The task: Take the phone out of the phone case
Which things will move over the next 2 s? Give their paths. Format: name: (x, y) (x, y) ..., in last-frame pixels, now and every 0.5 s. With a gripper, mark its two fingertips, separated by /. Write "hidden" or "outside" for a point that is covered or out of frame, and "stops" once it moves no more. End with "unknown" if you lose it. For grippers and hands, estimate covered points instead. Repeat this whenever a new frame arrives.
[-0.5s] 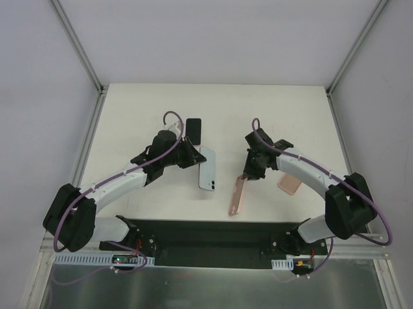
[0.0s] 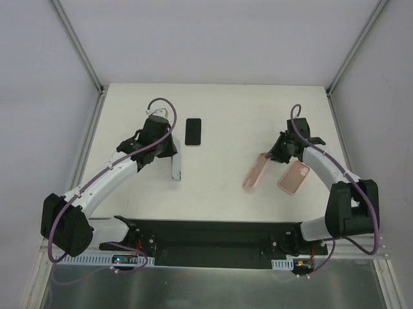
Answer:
light blue phone with black screen: (176, 159) (153, 172) (159, 170) stops
robot's left gripper: (174, 149)/(175, 149) (152, 159)/(154, 159) (154, 151)/(164, 152) (155, 145)/(167, 145) (138, 169)/(155, 167)
robot's right gripper: (267, 156)/(268, 157) (269, 146)/(287, 156) (289, 150)/(310, 161) (300, 166)/(323, 177) (305, 175)/(328, 187)

